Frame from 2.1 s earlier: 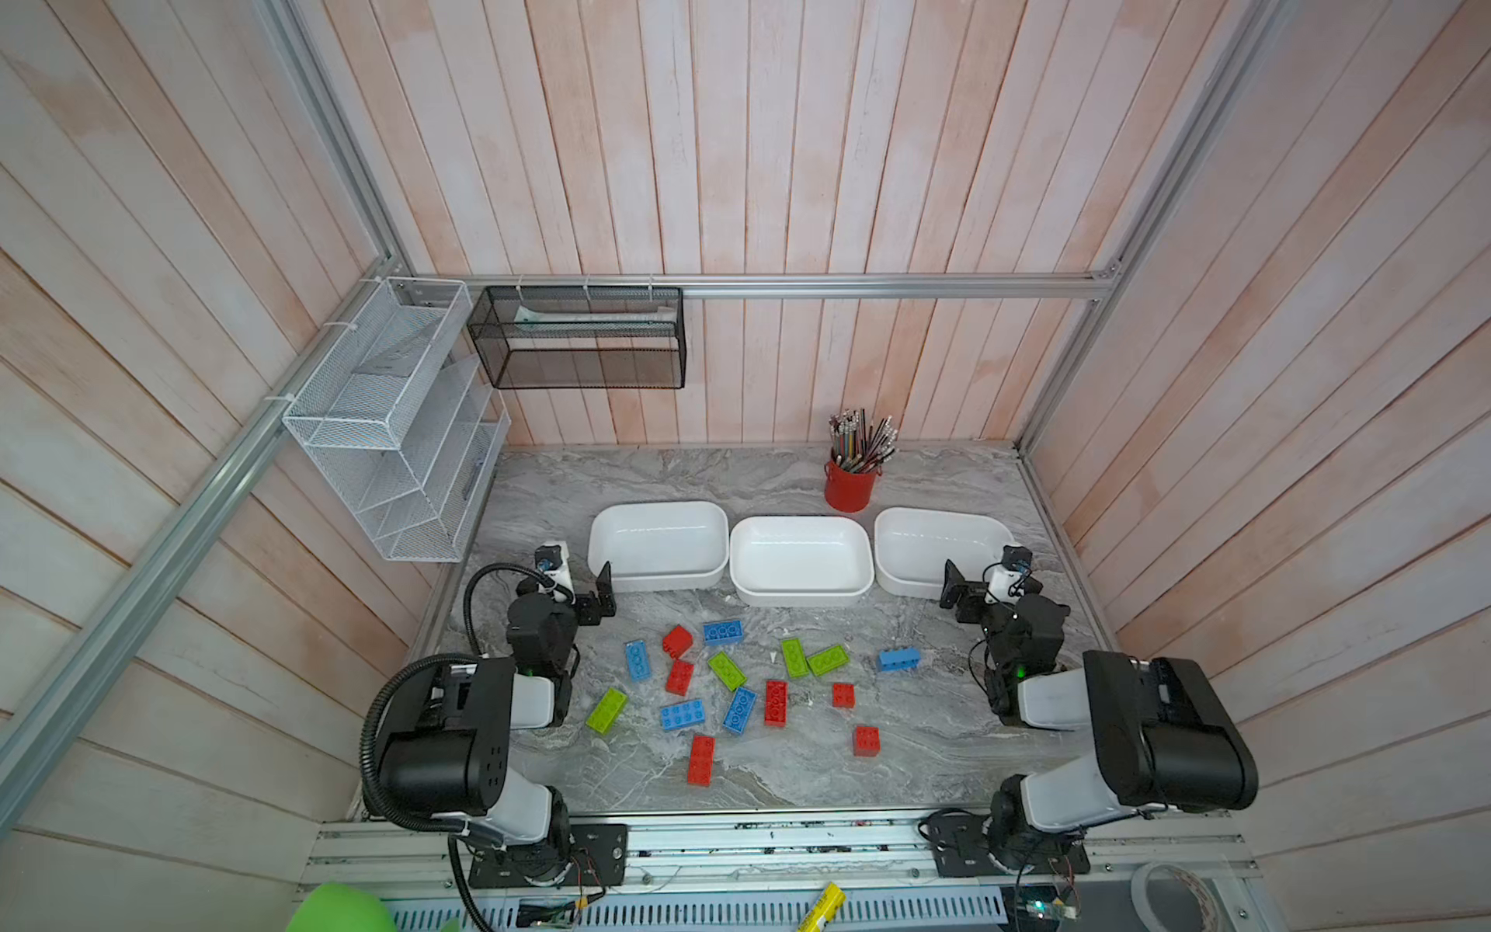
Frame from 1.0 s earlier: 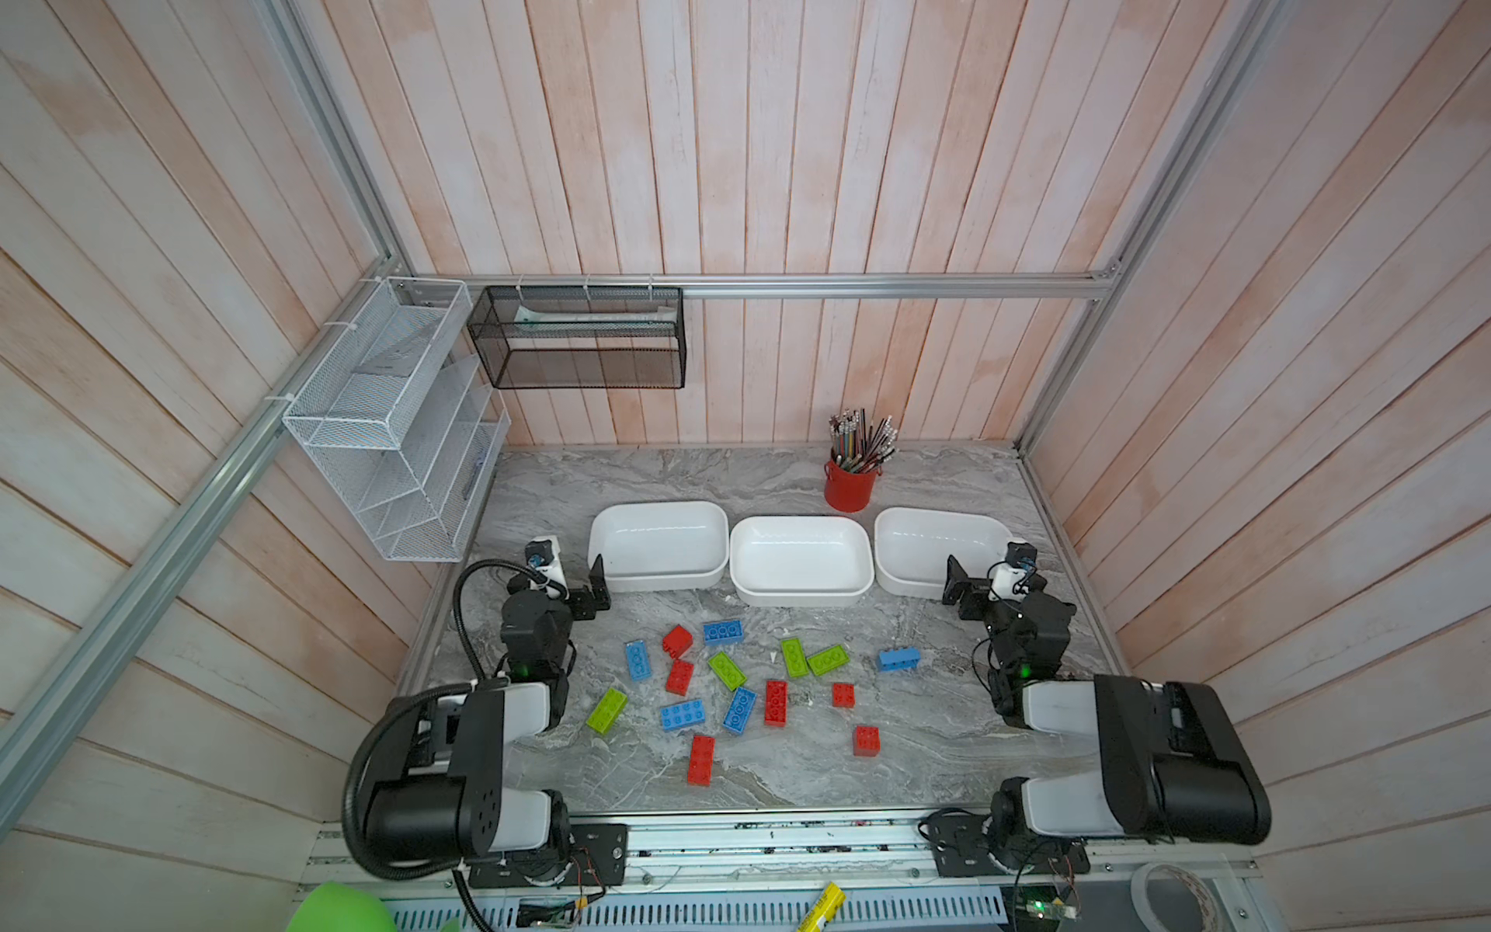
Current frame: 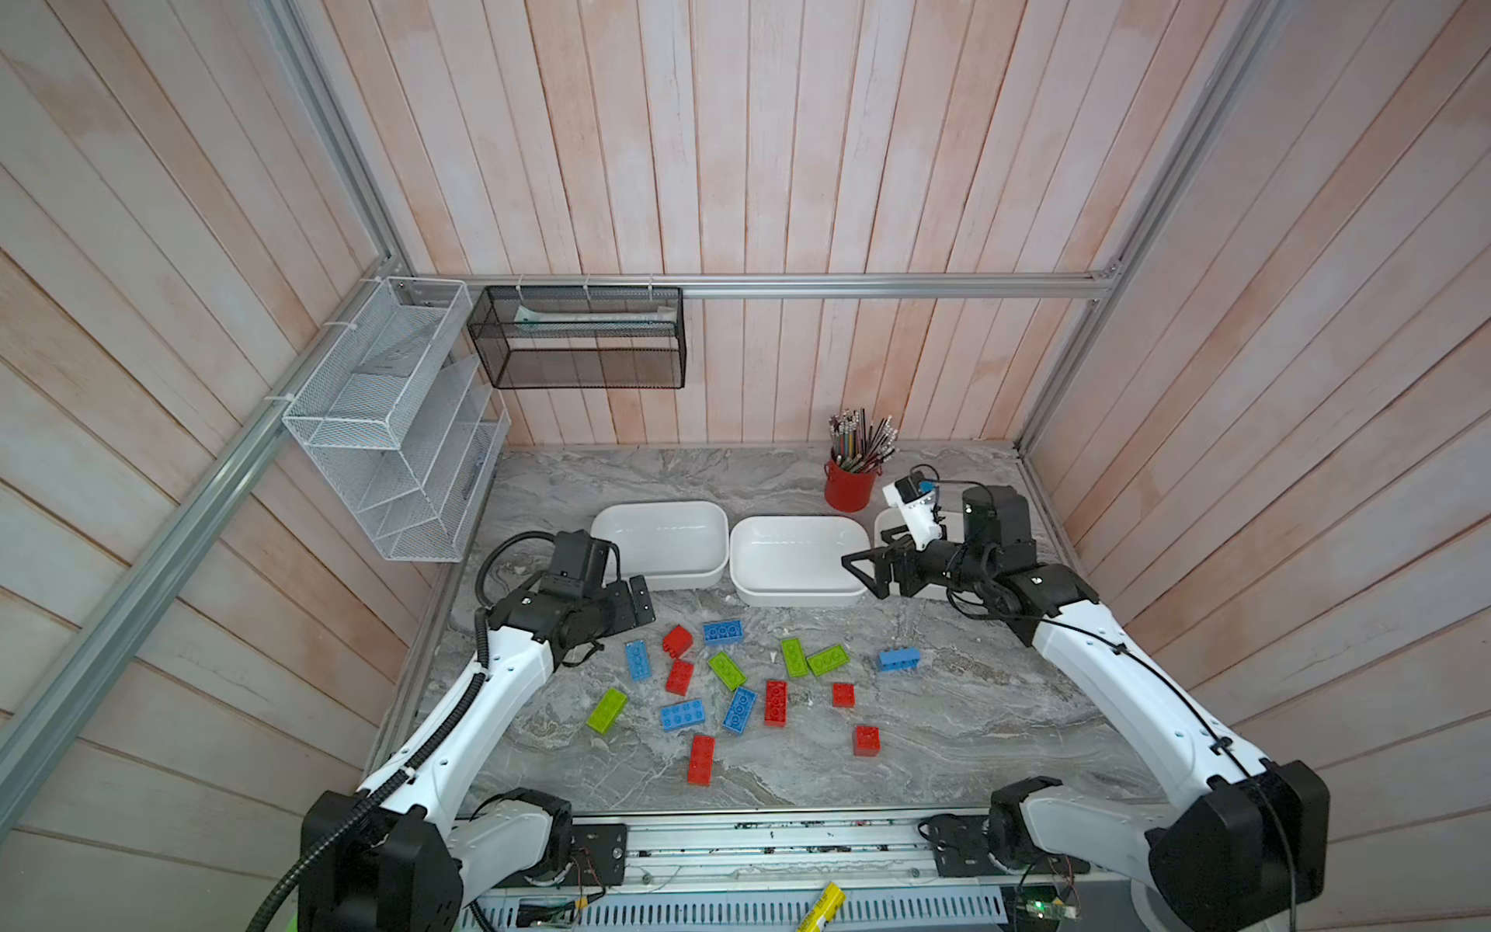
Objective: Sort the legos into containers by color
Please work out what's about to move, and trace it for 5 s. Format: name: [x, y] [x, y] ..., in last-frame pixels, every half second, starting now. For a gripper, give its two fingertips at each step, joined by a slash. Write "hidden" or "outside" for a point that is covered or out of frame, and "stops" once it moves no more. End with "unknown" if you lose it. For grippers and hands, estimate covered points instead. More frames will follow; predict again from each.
blue lego brick: [636, 662] [636, 662] [636, 662] [636, 660] [638, 652] [635, 552] [650, 552] [652, 559] [652, 559] [652, 559] hidden
robot's left gripper: [590, 621]/[647, 602] [609, 672]/[654, 657] [619, 664]/[655, 652] [629, 661]/[652, 655] [628, 649]/[646, 645] [625, 528]/[643, 526] [645, 545]/[661, 544] [644, 556]/[667, 554] [629, 537]/[666, 535] [709, 563]/[740, 591] [730, 602]/[747, 636]
robot's right gripper: [844, 560]/[881, 537] [826, 596]/[862, 571] [826, 600]/[862, 576] [827, 600]/[863, 574] [825, 598]/[859, 572] [819, 583]/[851, 558] [818, 580]/[850, 555] [817, 580]/[850, 556] [825, 577]/[859, 554] [837, 573]/[871, 550] [854, 565]/[892, 543]

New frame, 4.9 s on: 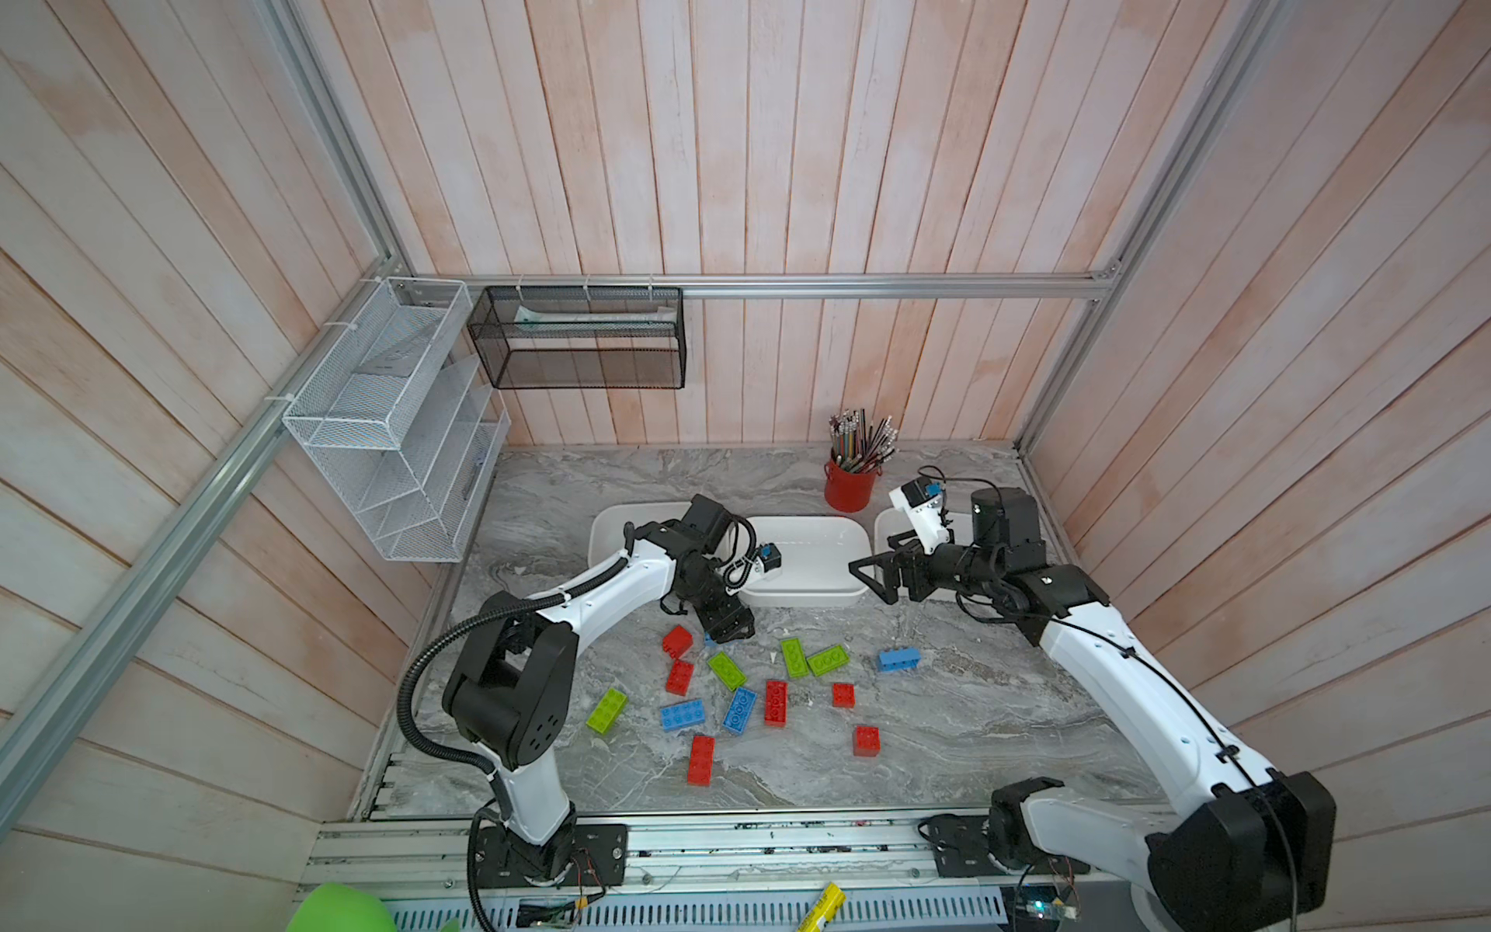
blue lego brick: [722, 631] hidden hidden hidden hidden hidden hidden [659, 557] hidden hidden [659, 557]
robot's left gripper: [732, 600]/[751, 634] [722, 609]/[736, 643] [722, 626]/[731, 651] [718, 630]/[725, 645] [672, 554]/[685, 565] [658, 556]/[672, 562] [650, 559]/[673, 568] [644, 528]/[675, 540] [644, 551]/[683, 567] [670, 625]/[706, 640] [669, 631]/[694, 642]
robot's right gripper: [851, 566]/[889, 543] [855, 566]/[893, 544] [855, 570]/[892, 548] [853, 571]/[890, 549] [837, 573]/[871, 550] [820, 577]/[853, 552] [818, 576]/[851, 550] [818, 576]/[852, 550] [820, 579]/[854, 552] [826, 579]/[862, 552] [830, 579]/[867, 550]

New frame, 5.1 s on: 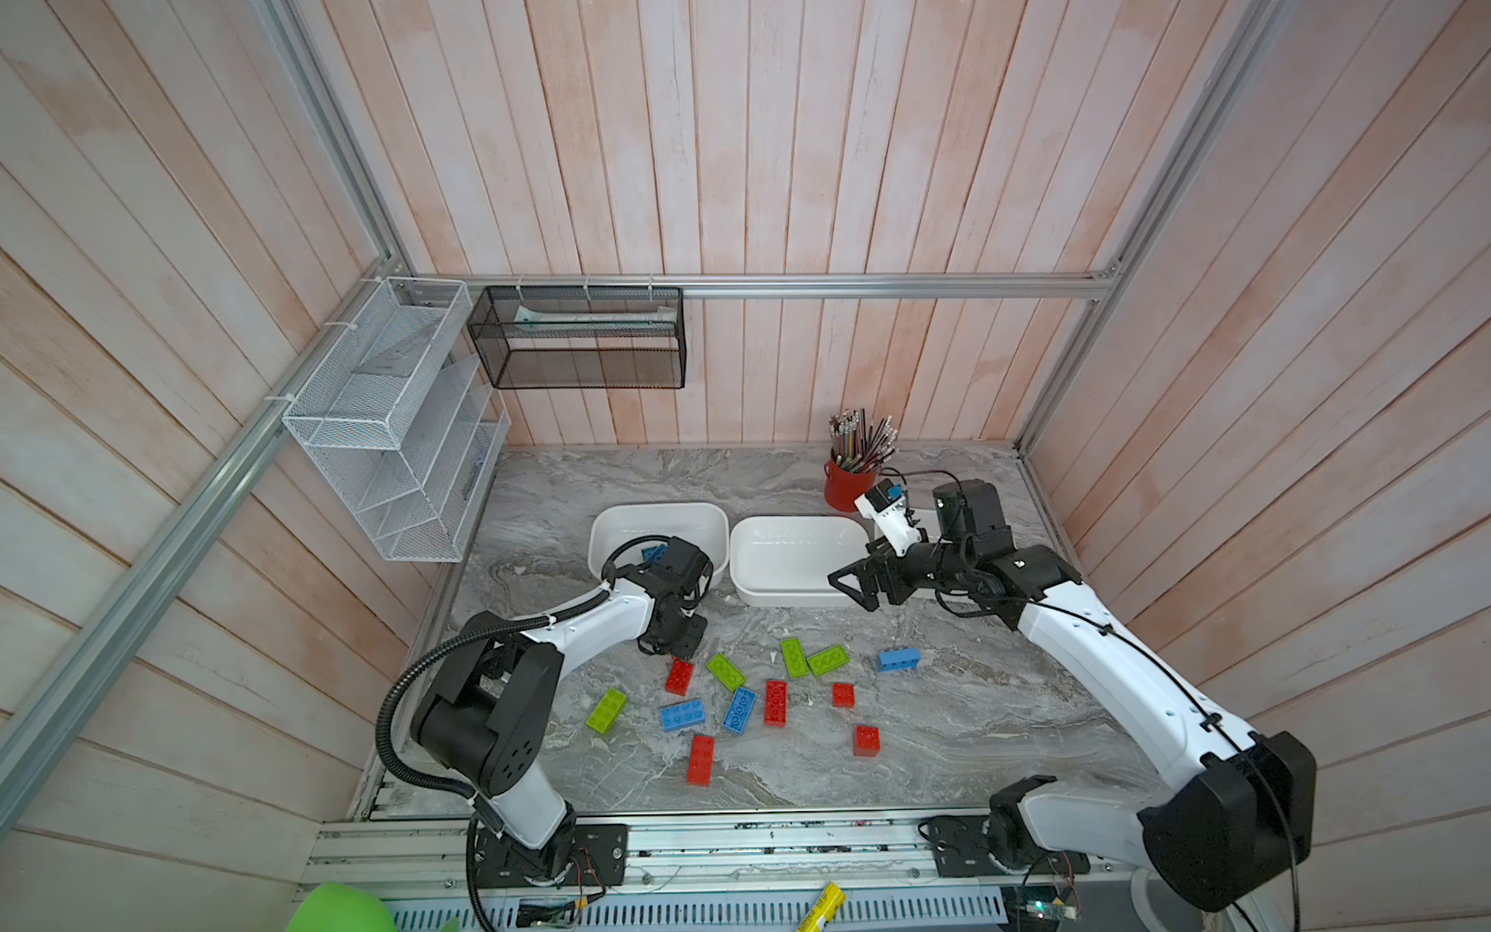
robot's left gripper: [668, 634]/[691, 645] [671, 635]/[687, 642] [741, 551]/[759, 557] [778, 564]/[794, 569] [772, 561]/[802, 571] [715, 563]/[753, 574] [663, 661]/[700, 668] [666, 675]/[697, 681] [672, 677]/[690, 680] [738, 576]/[755, 580] [774, 550]/[790, 554]
robot's right gripper: [830, 579]/[867, 550] [832, 581]/[869, 553] [850, 566]/[889, 543] [860, 557]/[900, 535] [860, 560]/[900, 537] [857, 563]/[895, 540] [852, 566]/[889, 542] [852, 570]/[889, 546] [852, 570]/[889, 546] [852, 571]/[890, 548] [862, 563]/[902, 542]

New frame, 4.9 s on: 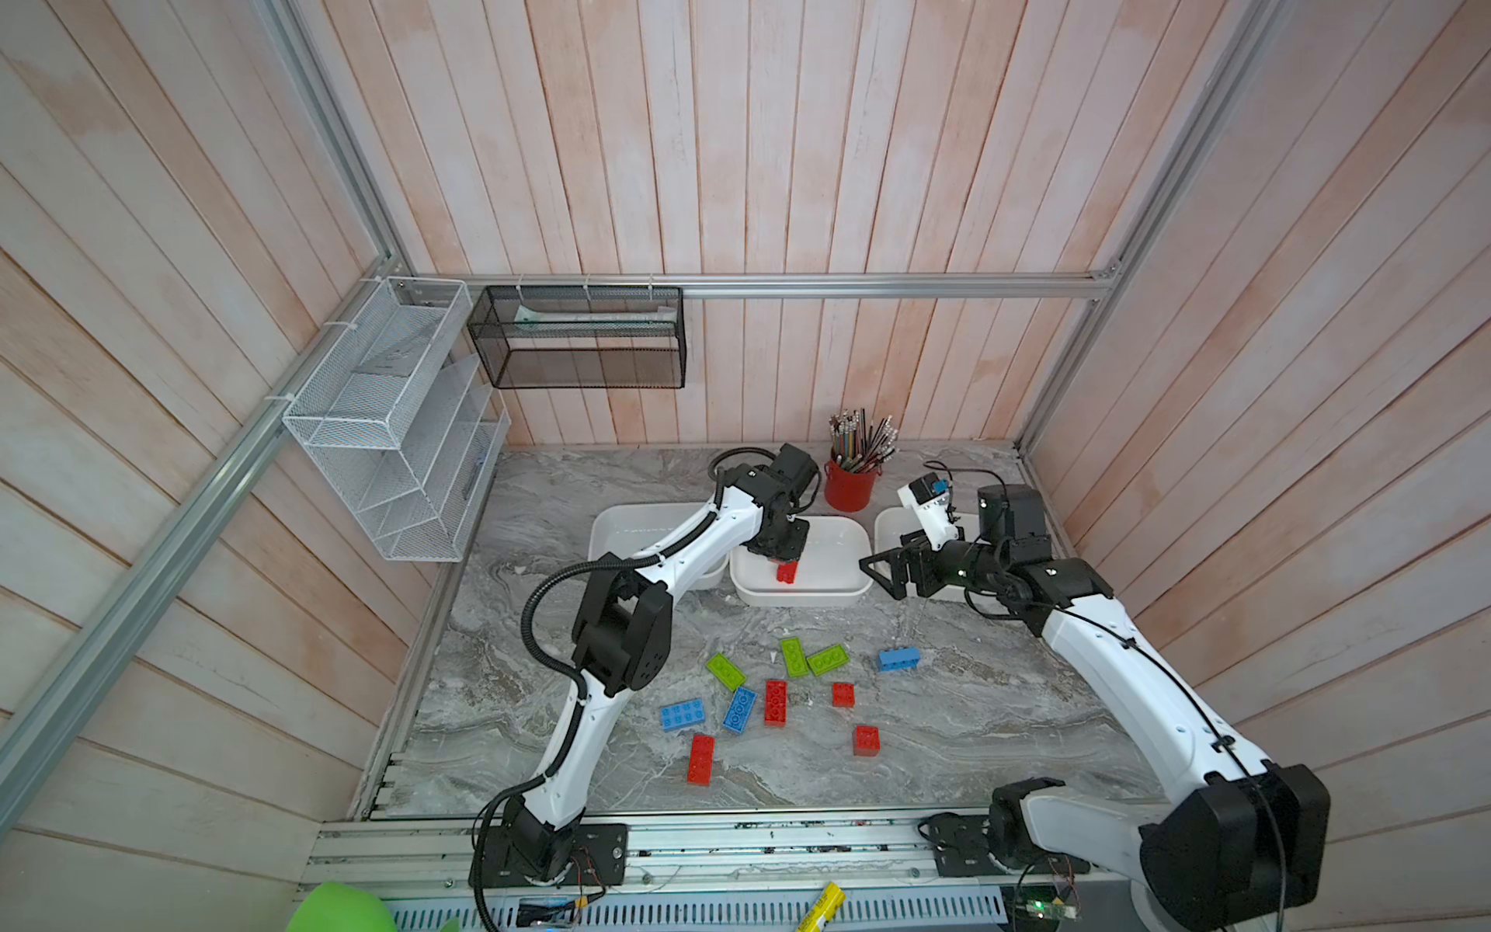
blue lego brick: [680, 715] [680, 715] [680, 715] [680, 715] [680, 715] [680, 715] [680, 715] hidden hidden hidden [692, 557]
robot's left gripper: [773, 548]/[789, 552] [753, 561]/[769, 566] [751, 555]/[782, 564] [697, 595]/[727, 619] [674, 685]/[690, 719] [672, 694]/[684, 729] [675, 708]/[682, 732] [695, 673]/[702, 691] [685, 567]/[699, 578] [678, 546]/[693, 551] [679, 552]/[702, 558]

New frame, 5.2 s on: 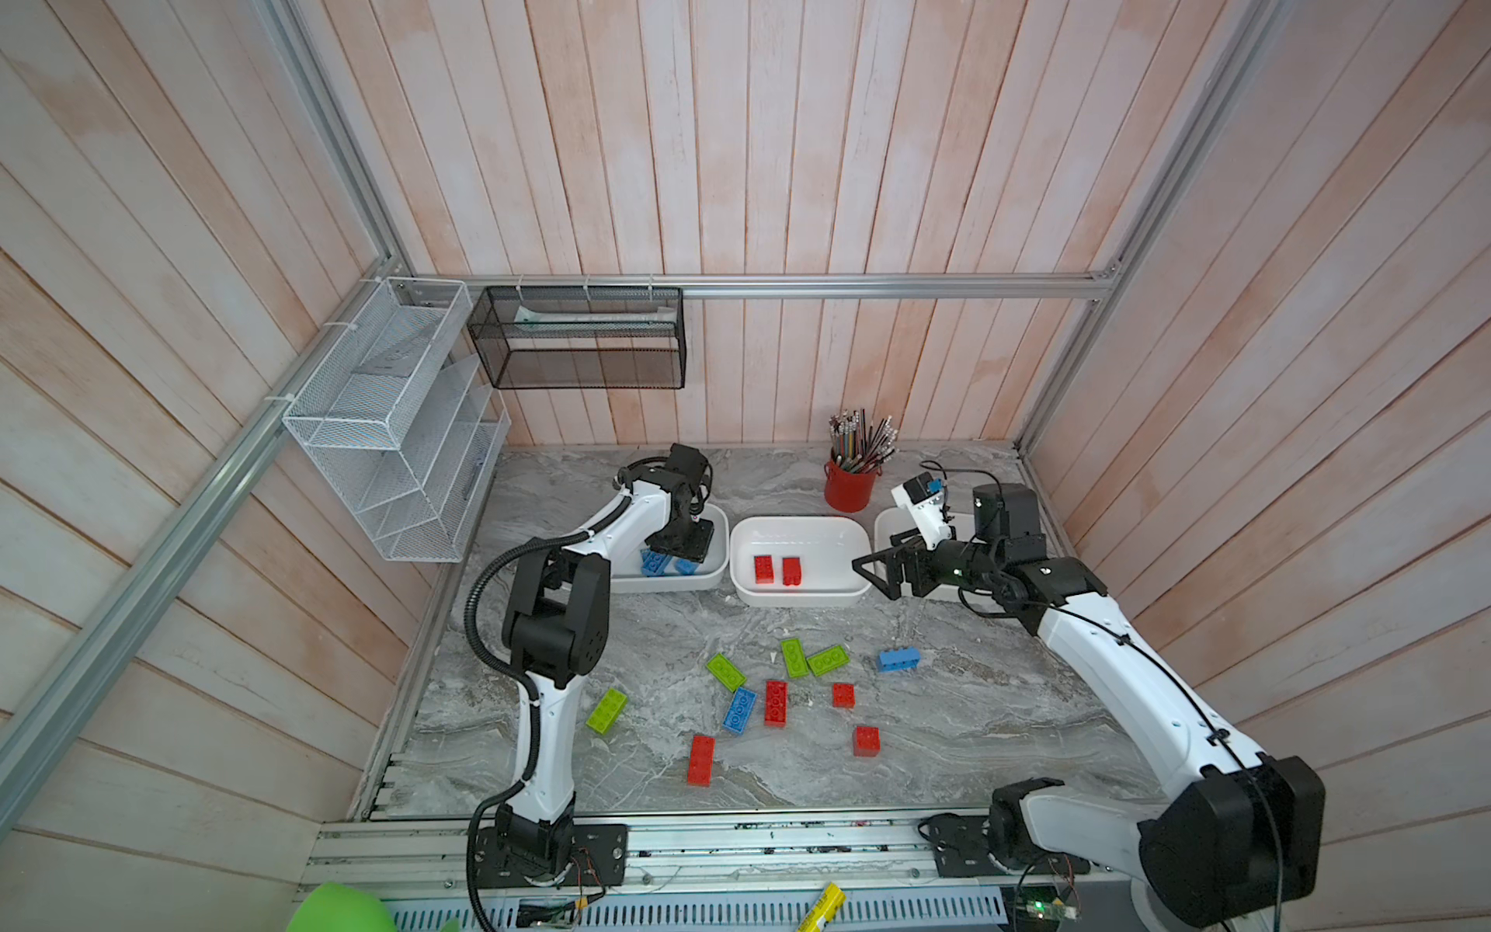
blue lego brick: [738, 711] [738, 711] [738, 711] [736, 708] [707, 643] [669, 584] [636, 556] [618, 557] hidden [615, 559] [615, 559]
robot's left gripper: [677, 548]/[703, 555] [678, 581]/[714, 590] [715, 679]/[752, 689] [722, 706]/[748, 715] [707, 658]/[725, 663] [654, 545]/[671, 547] [627, 548]/[645, 550] [618, 545]/[652, 550] [623, 566]/[679, 574] [596, 608]/[654, 605] [592, 605]/[646, 594]
robot's right gripper: [854, 563]/[891, 542] [854, 563]/[891, 542] [854, 565]/[891, 543] [854, 568]/[890, 546] [854, 567]/[890, 545] [854, 568]/[889, 546] [848, 572]/[883, 550] [847, 570]/[882, 548] [836, 572]/[870, 548] [780, 603]/[816, 575] [710, 645]/[753, 615]

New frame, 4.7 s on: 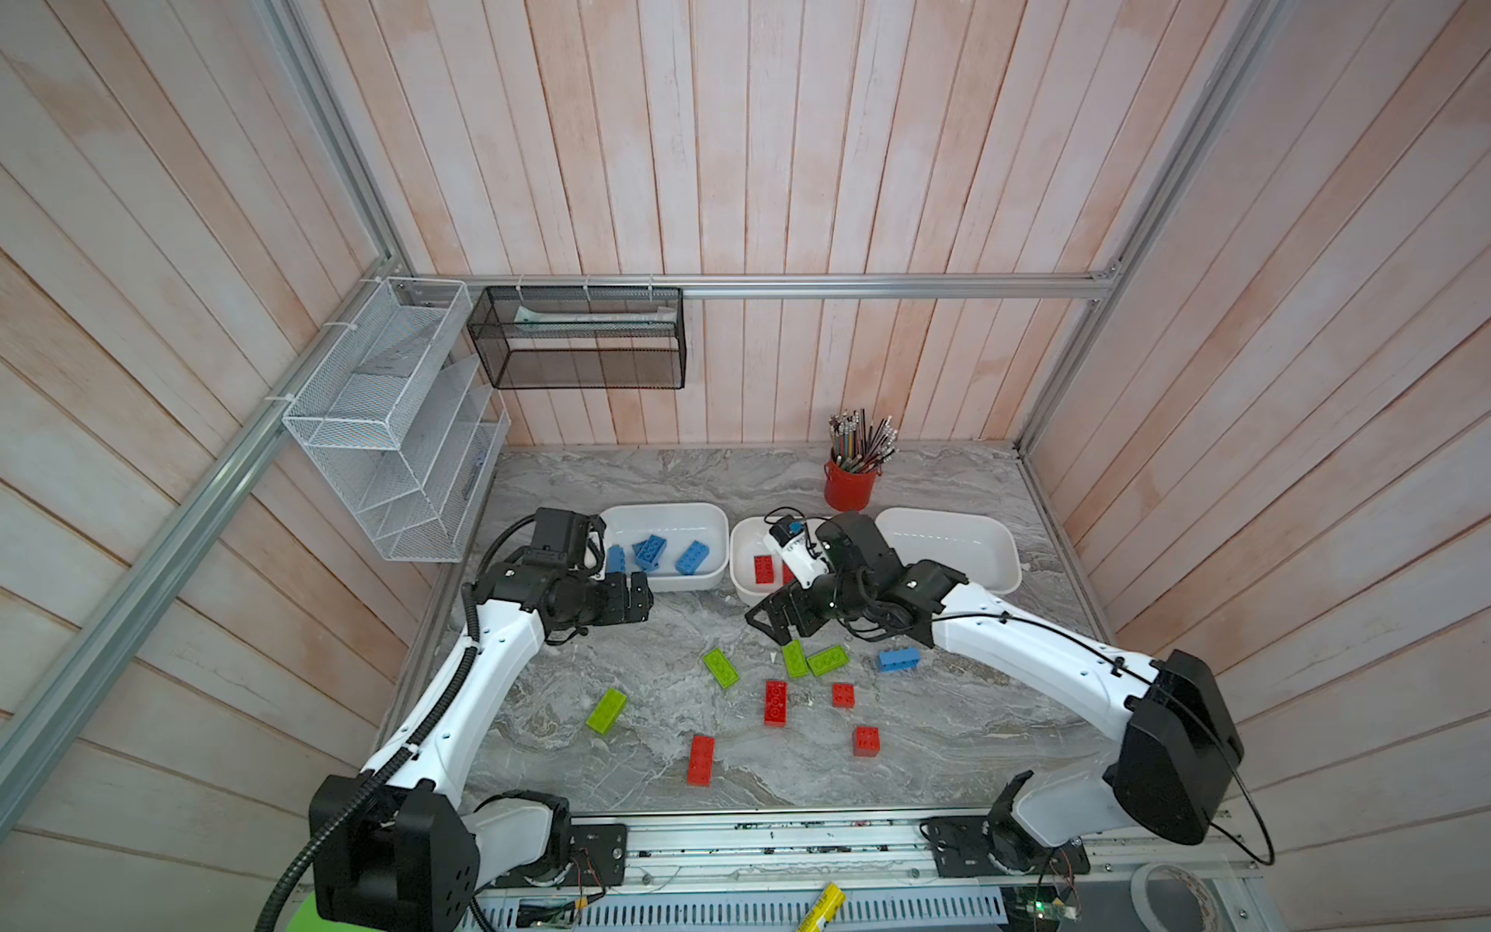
green lego brick: [720, 669] [720, 669] hidden hidden hidden hidden hidden [922, 562] stops
robot's left gripper: [593, 607]/[650, 601] [592, 603]/[647, 592] [592, 602]/[646, 592] [588, 601]/[643, 592] [612, 601]/[666, 596] [625, 587]/[678, 581] [626, 587]/[678, 581] [623, 587]/[676, 582] [601, 574]/[654, 566] [594, 570]/[647, 560] [586, 557]/[638, 546]
robot's right gripper: [748, 617]/[787, 588] [700, 657]/[739, 630] [710, 674]/[737, 654] [716, 673]/[731, 663] [804, 575]/[822, 570] [933, 549]/[951, 548] [920, 557]/[936, 556] [911, 553]/[937, 551] [837, 533]/[870, 523] [688, 659]/[718, 621] [647, 727]/[644, 667]

